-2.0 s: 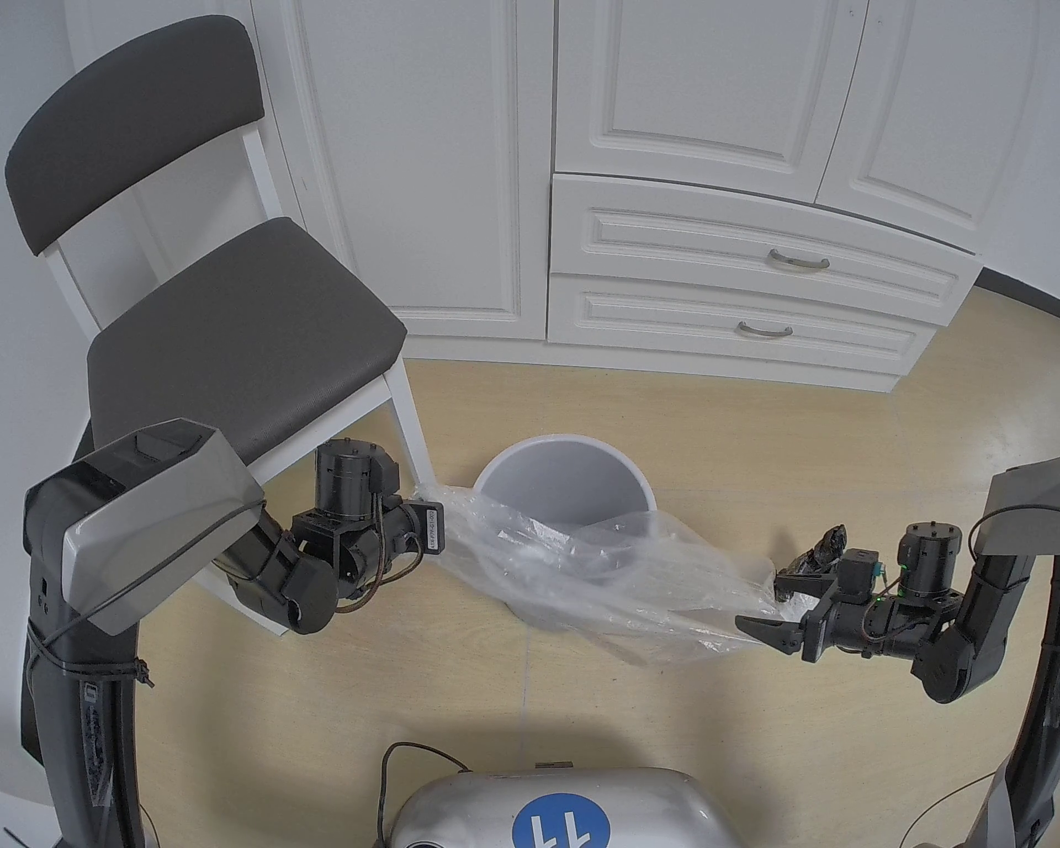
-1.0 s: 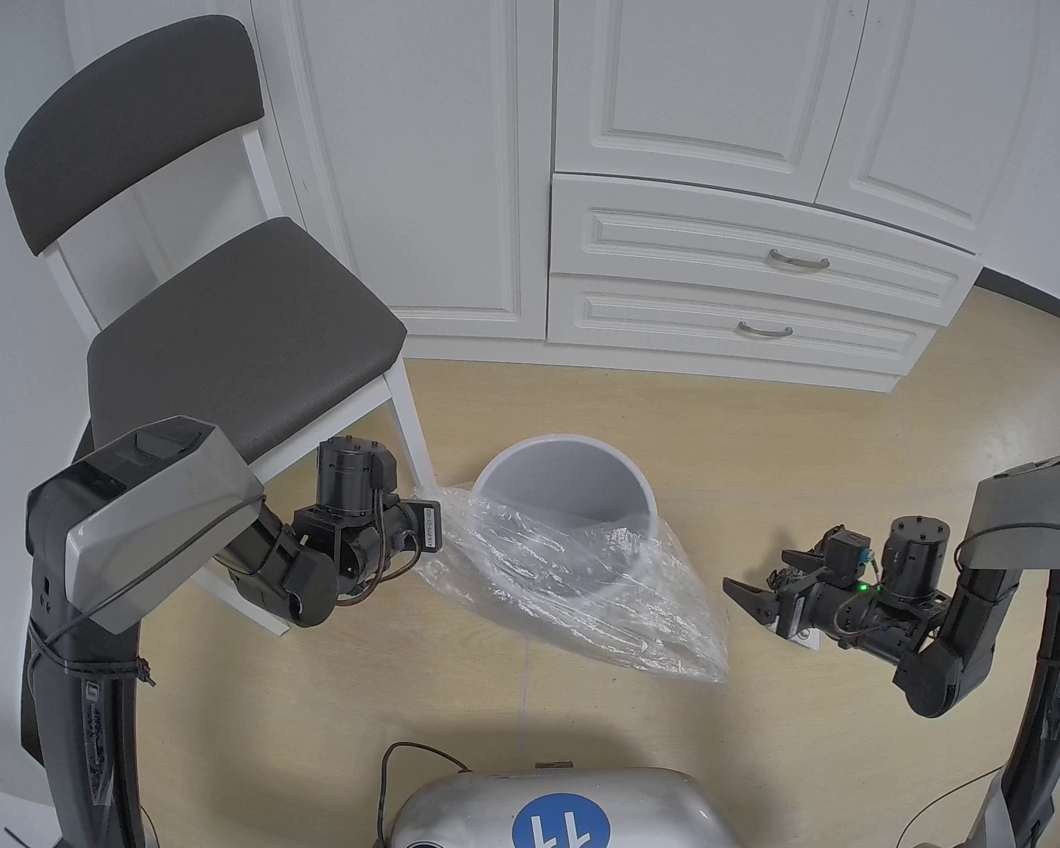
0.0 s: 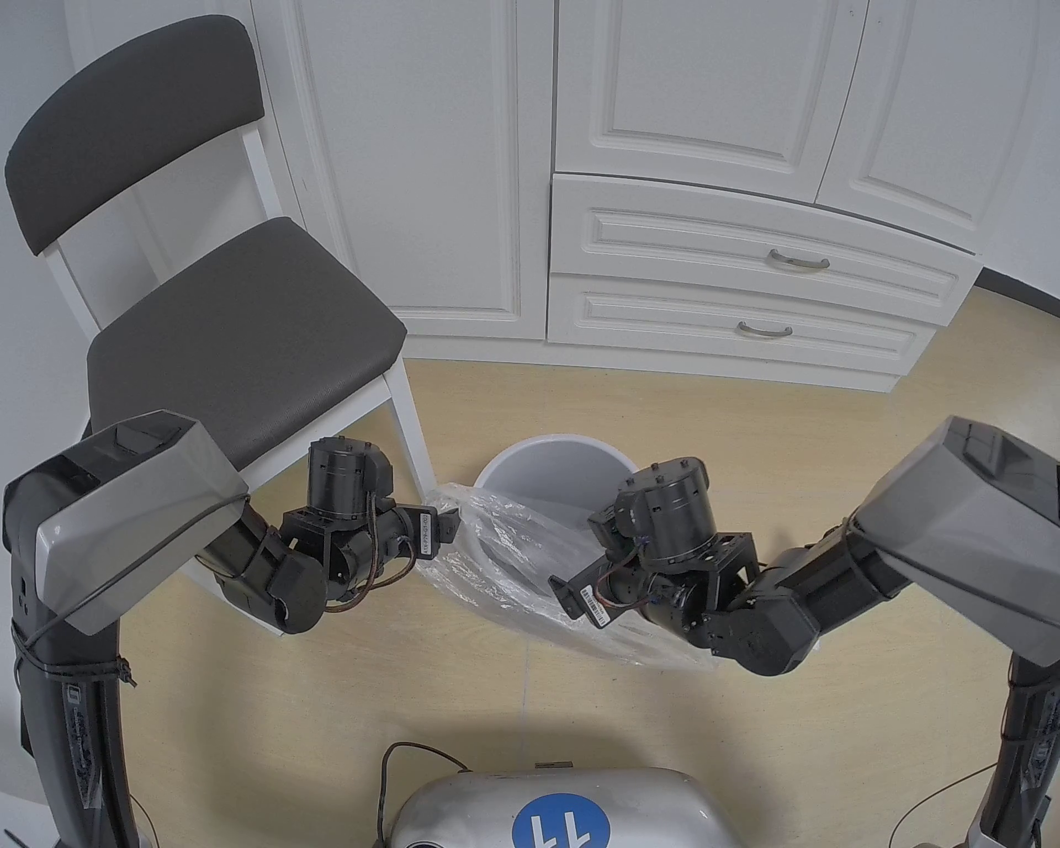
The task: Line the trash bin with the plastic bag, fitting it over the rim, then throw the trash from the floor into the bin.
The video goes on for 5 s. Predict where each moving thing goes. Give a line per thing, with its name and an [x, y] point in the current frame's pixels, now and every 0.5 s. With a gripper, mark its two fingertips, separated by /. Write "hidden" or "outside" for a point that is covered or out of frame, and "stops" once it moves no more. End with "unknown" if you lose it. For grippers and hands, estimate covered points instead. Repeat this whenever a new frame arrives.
clear plastic bag: [566, 578] [560, 576] [556, 576] [555, 540] [555, 528] [554, 520] [554, 519] [559, 527] [561, 528] [564, 530] [569, 521]
robot's left gripper: [380, 505]/[456, 512] [378, 502]/[454, 509] [378, 502]/[454, 509] [378, 493]/[454, 498] [378, 476]/[454, 480] [379, 472]/[455, 475] [381, 473]/[458, 477] [386, 476]/[463, 481] [418, 484]/[493, 492] [436, 463]/[507, 467] [426, 446]/[497, 442]
robot's right gripper: [557, 578]/[630, 524] [549, 591]/[617, 540] [582, 553]/[587, 550] [580, 467]/[584, 466] [585, 444]/[589, 443] [583, 425]/[587, 425] [549, 405]/[627, 392] [559, 502]/[642, 473] [601, 502]/[687, 506] [611, 507]/[689, 520] [644, 471]/[714, 493]

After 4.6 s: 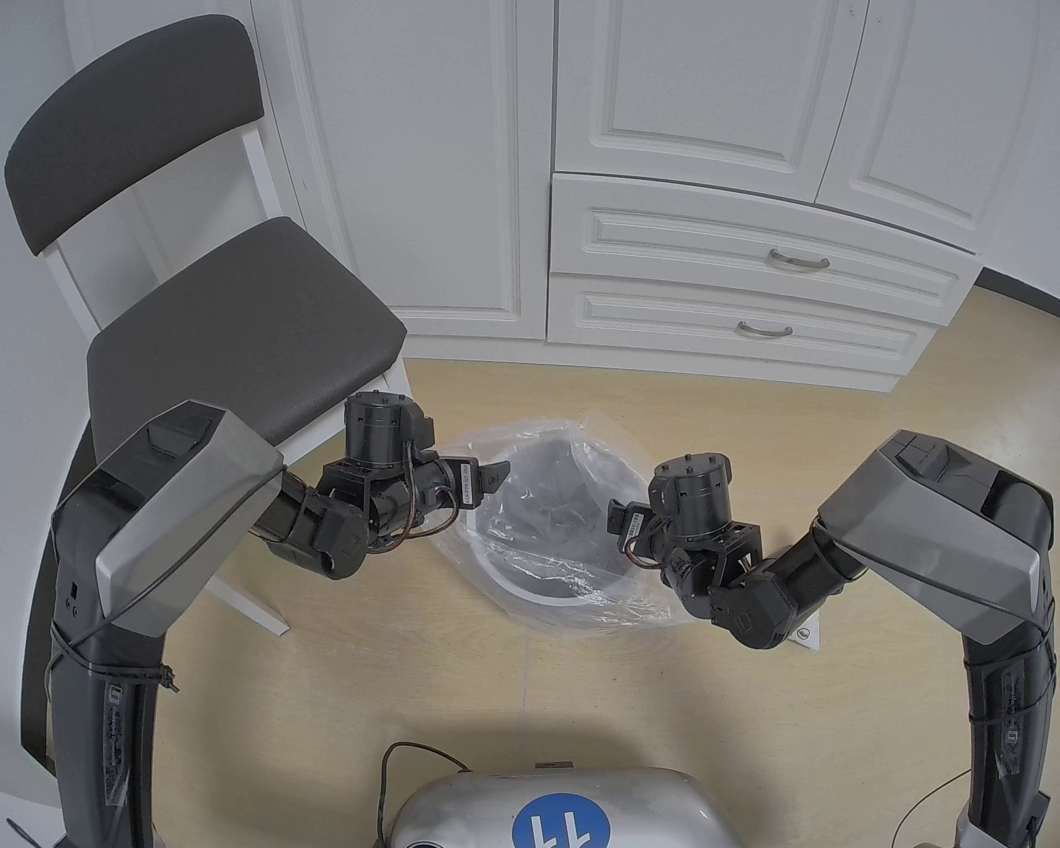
clear plastic bag: [565, 530] [570, 518] [573, 505] [571, 515] [571, 523] [576, 515] [571, 515] [573, 520] [583, 529] [593, 538] [605, 545]
gray round trash bin: [563, 532] [563, 532] [563, 532] [563, 532] [563, 532] [563, 532] [563, 532] [563, 532] [580, 541] [597, 549] [611, 556]
robot's left gripper: [434, 461]/[504, 464] [428, 444]/[499, 439] [437, 439]/[509, 432] [437, 437]/[507, 429] [434, 462]/[503, 456] [430, 475]/[500, 470] [416, 453]/[486, 444] [411, 467]/[479, 459] [421, 480]/[490, 470] [440, 516]/[512, 512] [427, 472]/[498, 462]
robot's right gripper: [618, 502]/[693, 517] [649, 458]/[716, 483] [664, 416]/[724, 449] [655, 438]/[712, 471] [654, 451]/[710, 482] [672, 419]/[729, 454] [670, 420]/[728, 454] [664, 427]/[723, 460] [662, 432]/[721, 464] [671, 432]/[729, 464] [689, 424]/[743, 457]

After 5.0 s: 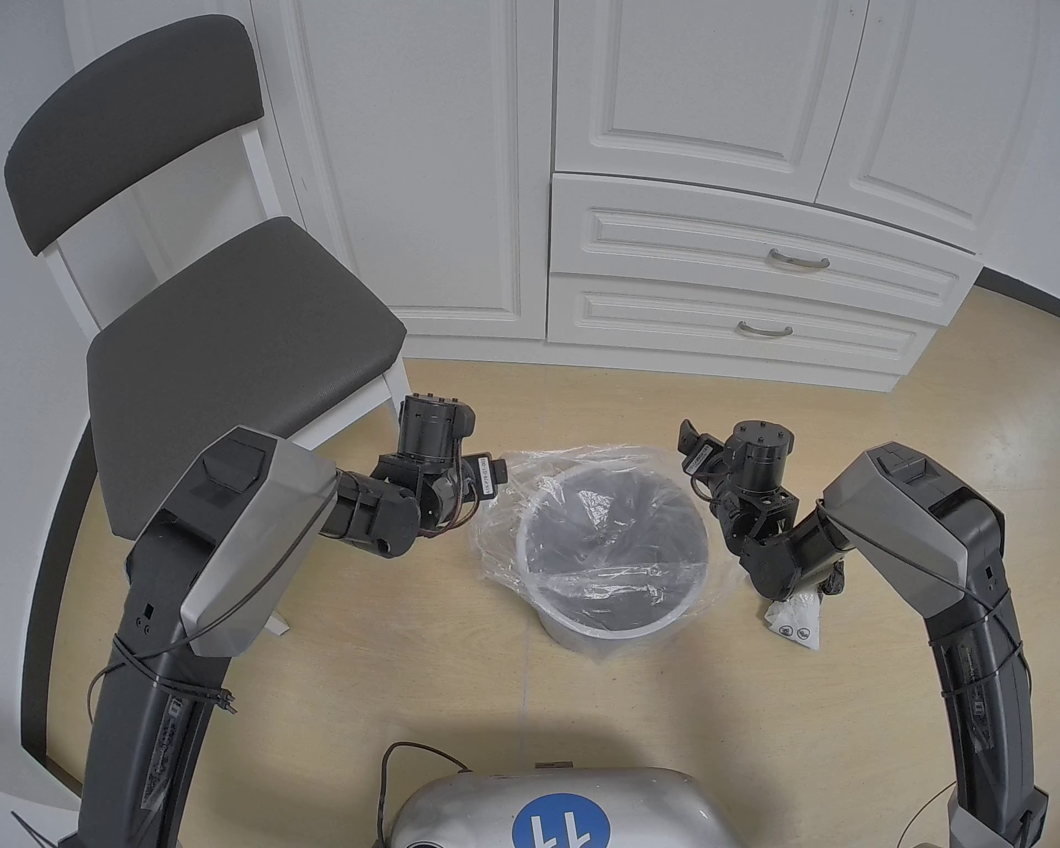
clear plastic bag: [605, 545] [613, 555] [609, 550] [609, 551] [609, 555] [608, 564] [607, 566] [605, 566] [605, 566] [601, 563] [600, 553]
robot's left gripper: [427, 472]/[498, 462] [432, 510]/[500, 504] [418, 492]/[488, 484] [423, 501]/[493, 494] [430, 510]/[499, 504] [432, 520]/[498, 506] [430, 550]/[497, 540] [417, 520]/[486, 509] [407, 495]/[483, 487] [415, 470]/[493, 460] [416, 466]/[495, 456]
robot's right gripper: [689, 424]/[743, 457] [703, 422]/[753, 458] [710, 434]/[767, 464] [703, 473]/[760, 502] [701, 488]/[757, 516] [700, 507]/[752, 535] [699, 529]/[751, 556] [712, 501]/[767, 529] [732, 548]/[800, 541] [693, 612]/[760, 587] [681, 573]/[746, 568]

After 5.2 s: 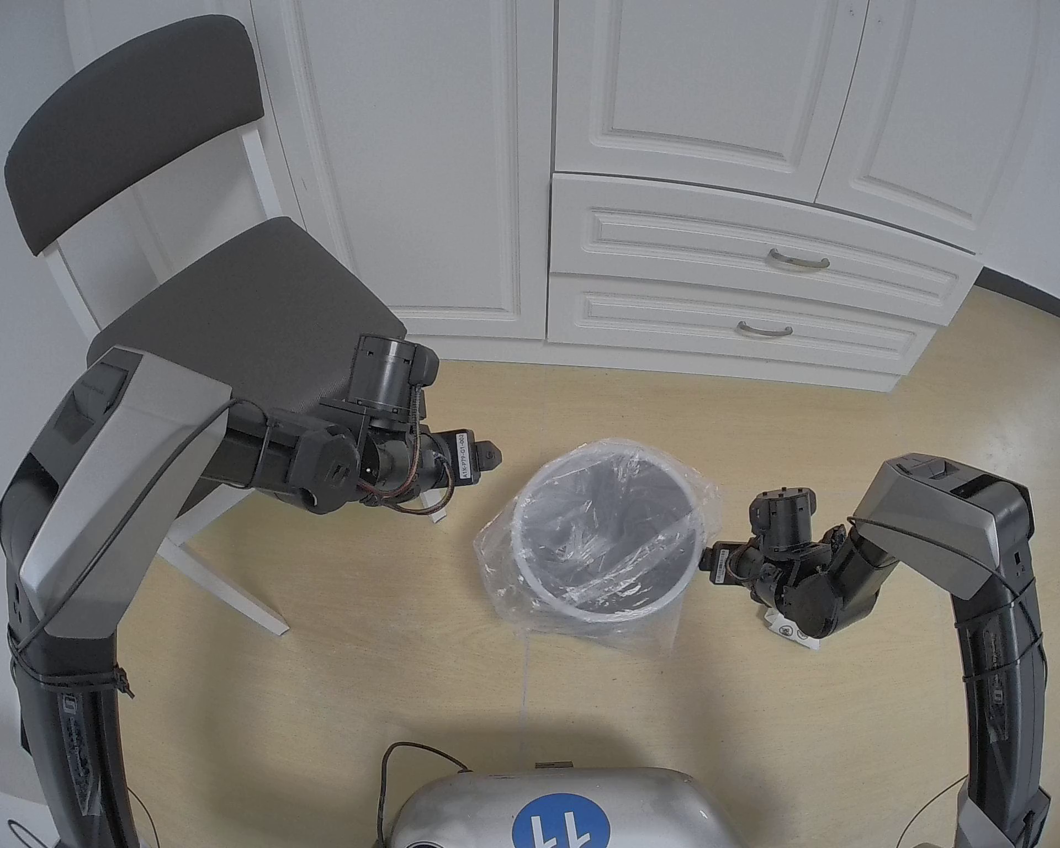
clear plastic bag: [600, 547] [601, 525] [606, 523] stops
gray round trash bin: [605, 542] [609, 522] stops
robot's left gripper: [417, 466]/[495, 456] [418, 459]/[497, 449] [422, 462]/[501, 453] [420, 469]/[503, 467] [422, 462]/[510, 464] [421, 456]/[511, 459] [422, 455]/[513, 458] [426, 459]/[517, 463] [427, 457]/[518, 461] [428, 449]/[517, 452] [430, 448]/[518, 450]
robot's right gripper: [699, 548]/[761, 550] [708, 497]/[762, 520] [720, 490]/[775, 513] [706, 453]/[774, 472] [635, 499]/[711, 508] [670, 518]/[745, 518] [713, 530]/[788, 521] [717, 543]/[789, 532] [704, 541]/[770, 543] [708, 540]/[764, 554] [700, 550]/[753, 569]

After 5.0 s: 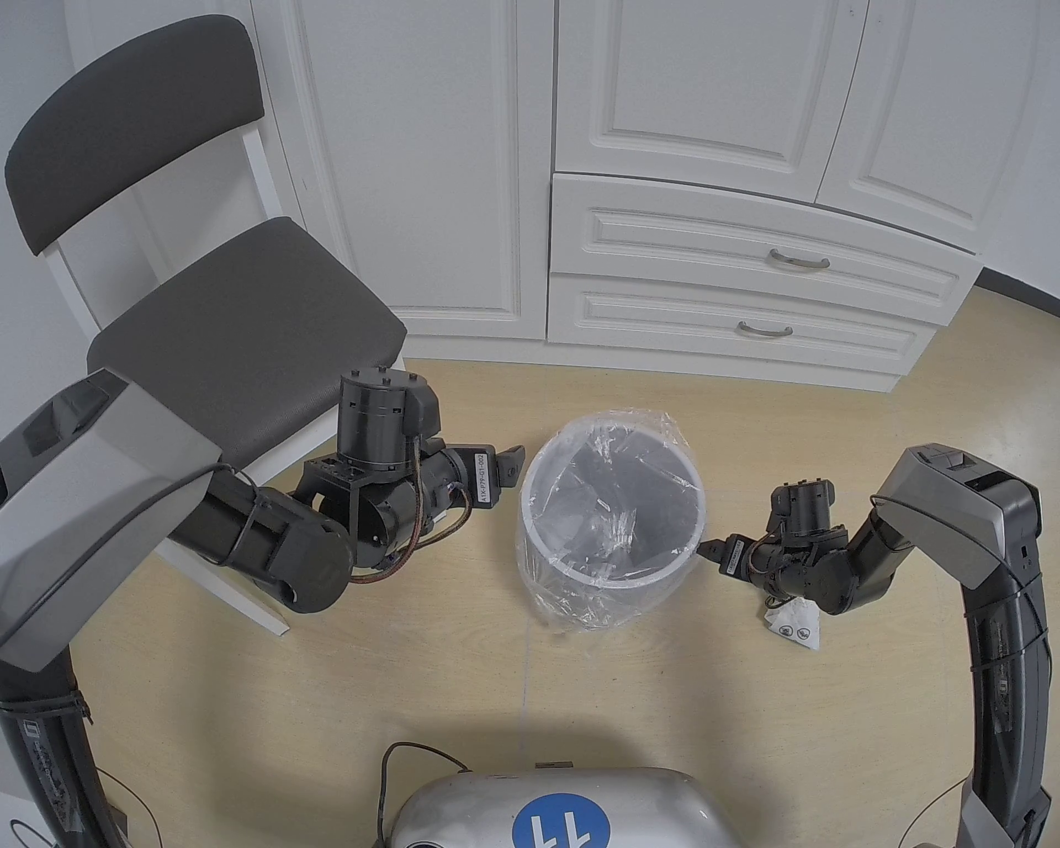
robot's left gripper: [430, 448]/[518, 450] [427, 448]/[515, 449] [427, 444]/[516, 446] [423, 431]/[516, 433] [432, 437]/[526, 440] [442, 441]/[535, 445] [443, 442]/[537, 446] [451, 459]/[542, 464] [484, 479]/[565, 484] [490, 467]/[562, 488] [475, 486]/[543, 506]
robot's right gripper: [700, 550]/[753, 569] [688, 568]/[743, 583] [707, 556]/[766, 565] [724, 525]/[790, 526] [657, 483]/[725, 497] [649, 481]/[713, 500] [665, 456]/[724, 483] [661, 476]/[723, 500] [664, 481]/[729, 503] [673, 474]/[740, 496] [684, 460]/[751, 484]

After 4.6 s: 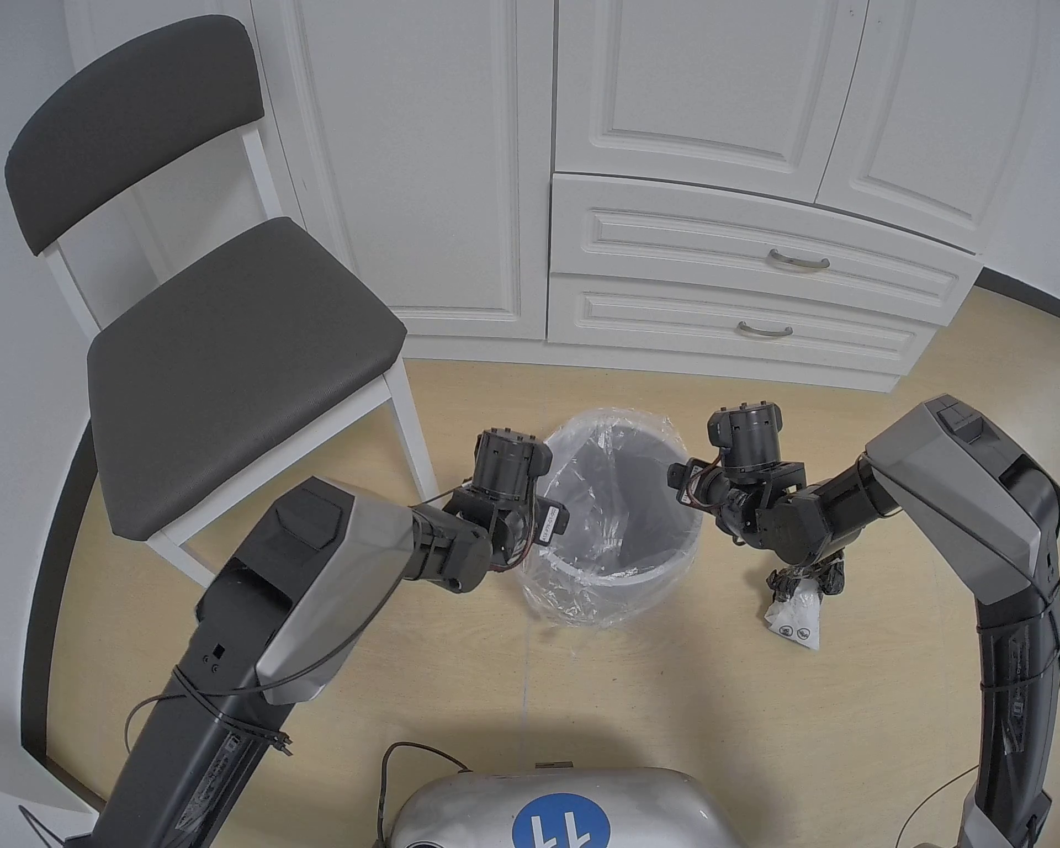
clear plastic bag: [608, 517] [600, 518] [606, 519] [610, 520] [608, 517] [606, 515] [606, 515] [605, 515] [603, 515] [595, 497] [591, 489]
gray round trash bin: [609, 512] [601, 518] [608, 517] [613, 517] [613, 515] [612, 513] [611, 513] [611, 513] [610, 513] [598, 494] [588, 482]
robot's left gripper: [489, 482]/[558, 504] [473, 480]/[542, 498] [486, 467]/[558, 480] [495, 468]/[566, 481] [474, 457]/[544, 462] [506, 455]/[580, 456] [500, 465]/[576, 466] [484, 464]/[563, 465] stops
robot's right gripper: [676, 471]/[742, 493] [685, 461]/[752, 484] [684, 469]/[751, 490] [678, 482]/[744, 502] [689, 480]/[753, 501] [692, 482]/[756, 502] [672, 499]/[737, 518] [683, 517]/[747, 532] [664, 485]/[724, 512] [658, 447]/[709, 486] [656, 470]/[709, 505]

